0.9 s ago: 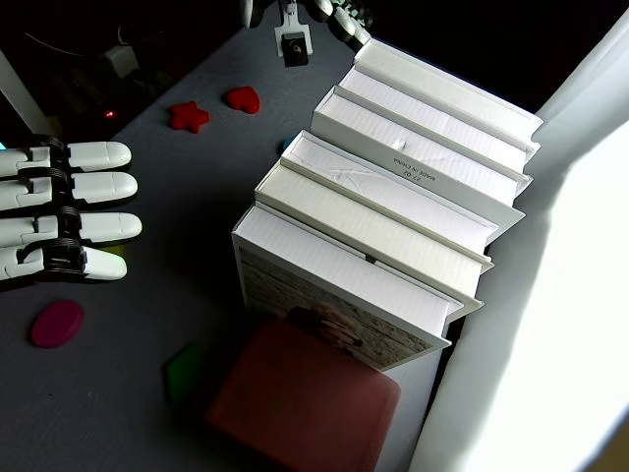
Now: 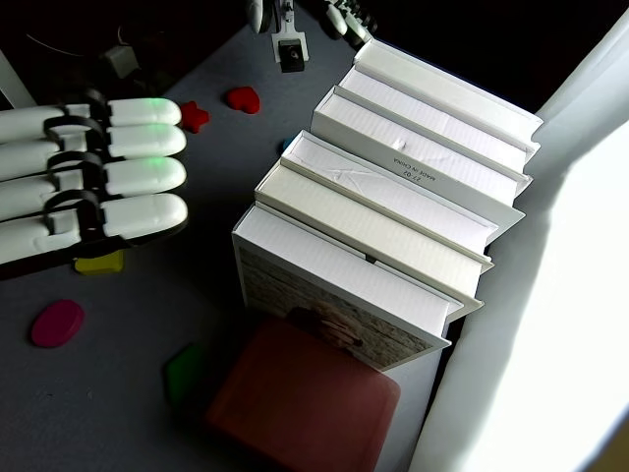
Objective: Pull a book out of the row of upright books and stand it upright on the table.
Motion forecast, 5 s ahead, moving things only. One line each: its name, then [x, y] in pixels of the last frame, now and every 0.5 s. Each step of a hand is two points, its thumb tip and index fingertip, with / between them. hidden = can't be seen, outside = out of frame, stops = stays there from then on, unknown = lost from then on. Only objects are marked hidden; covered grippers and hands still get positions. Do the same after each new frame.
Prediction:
white book with small cover picture: [371, 222] [371, 222] [369, 222] [331, 198] [282, 170] [264, 160] [260, 160] [259, 162] [258, 163] [207, 163] [154, 152]
cream hardcover book: [354, 256] [354, 256] [352, 256] [351, 257] [351, 257] [351, 257] [350, 259] [348, 262] [347, 265] [321, 295] [305, 314]
book with brown photo cover: [336, 290] [336, 290] [334, 291] [333, 291] [333, 293] [333, 293] [332, 295] [331, 297] [329, 300] [305, 334] [290, 355]
left robot hand: [64, 157]/[181, 112] [169, 133]/[287, 111] [238, 114]/[351, 118] [185, 62]/[311, 73] [111, 53]/[222, 54] [67, 30]/[186, 14] [94, 67]/[197, 29] [137, 120]/[217, 60] [181, 173]/[236, 90] [111, 123]/[172, 60] [47, 78]/[110, 28]
right robot hand: [255, 31]/[344, 33] [255, 36]/[340, 41] [254, 41]/[335, 50] [254, 40]/[334, 51] [255, 38]/[335, 49] [259, 38]/[337, 47] [259, 39]/[338, 48] [258, 40]/[337, 51] stops

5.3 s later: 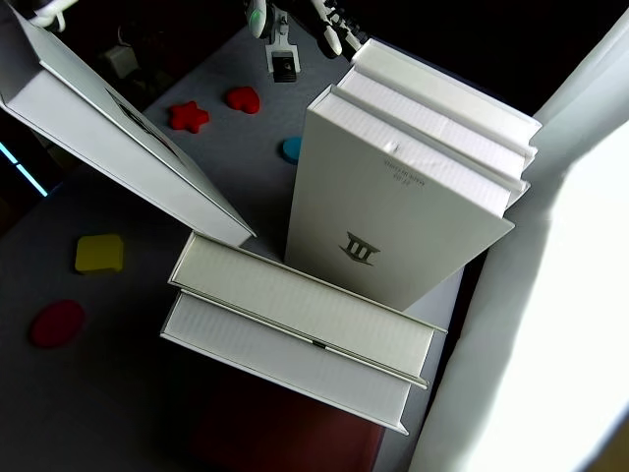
white book with small cover picture: [120, 136] [115, 144] [109, 152] [127, 165] [163, 176] [171, 175] [173, 174] [172, 171] [168, 168] [165, 164] [162, 161]
left robot hand: [15, 54]/[75, 8] [15, 58]/[87, 29] [15, 62]/[99, 51] [51, 82]/[139, 78] [115, 109]/[195, 100] [134, 108]/[213, 98] [143, 117]/[247, 72] [144, 101]/[270, 43] [126, 57]/[263, 15] [77, 88]/[210, 52] [15, 192]/[114, 154]
right robot hand: [257, 37]/[339, 54] [261, 45]/[342, 60] [265, 53]/[345, 65] [270, 61]/[349, 69] [275, 66]/[351, 70] [275, 69]/[352, 71] [277, 68]/[352, 69] [278, 65]/[352, 68] [277, 57]/[354, 61] [273, 46]/[368, 50] [273, 28]/[385, 47]

